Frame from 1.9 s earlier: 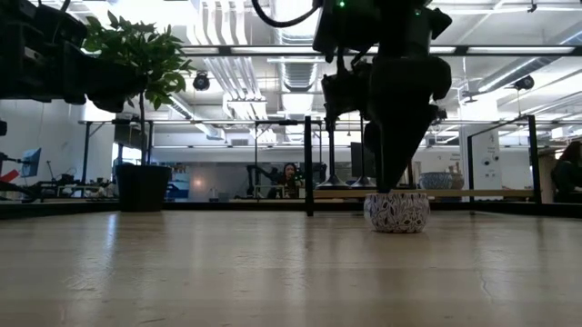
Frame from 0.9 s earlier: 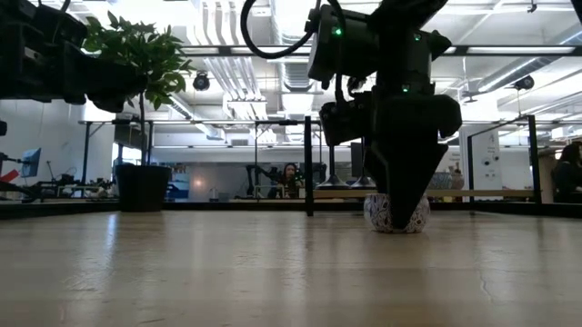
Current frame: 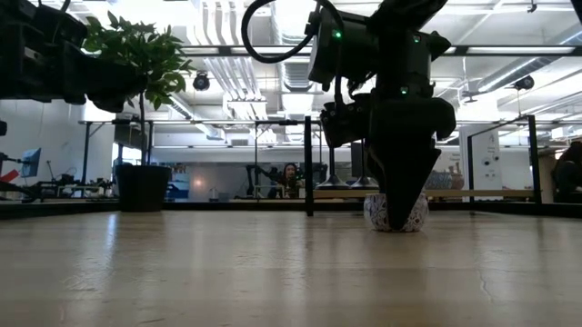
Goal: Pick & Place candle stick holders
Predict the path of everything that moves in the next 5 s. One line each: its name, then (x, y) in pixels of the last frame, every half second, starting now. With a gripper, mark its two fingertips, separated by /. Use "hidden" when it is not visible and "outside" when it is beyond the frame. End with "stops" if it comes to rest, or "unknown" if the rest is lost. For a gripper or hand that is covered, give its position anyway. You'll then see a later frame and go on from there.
white patterned ceramic candle holder: (396, 212) (399, 210) (418, 189) (469, 160) (492, 144) (497, 146) (497, 154) (485, 157) (477, 159) (474, 162) (476, 169)
robot's right gripper: (401, 235)/(396, 234) (399, 225)/(394, 224) (409, 203)/(411, 206) (459, 174)/(466, 180) (483, 154)/(496, 160) (489, 157)/(504, 161) (492, 165)/(503, 168) (475, 167)/(480, 168) (472, 170)/(476, 170) (468, 171)/(474, 170) (467, 179)/(476, 178)

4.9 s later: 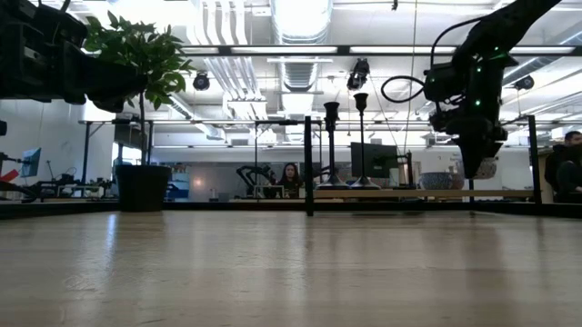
white patterned ceramic candle holder: (476, 168) (476, 175) (475, 179) stops
robot's right gripper: (470, 177)/(479, 177) (470, 183)/(480, 182) (467, 191)/(479, 190) (466, 190)/(479, 189) (465, 190)/(480, 189) (463, 188)/(479, 187) (456, 182)/(473, 181) (448, 173)/(466, 173) (444, 170)/(459, 171) (439, 161)/(453, 163) (408, 116)/(422, 127)

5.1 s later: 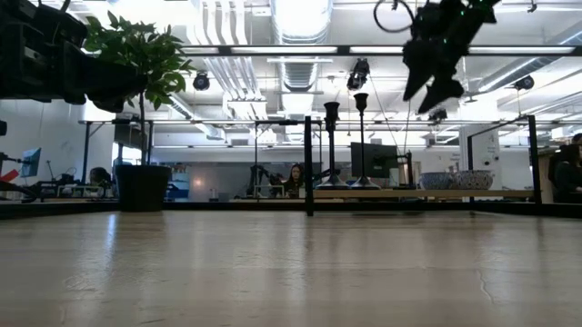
robot's right gripper: (405, 103)/(418, 116) (406, 35)/(417, 57) outside/(428, 17) (426, 30)/(428, 36) (462, 74)/(462, 74) (468, 87)/(468, 87) (465, 76)/(465, 76) stops

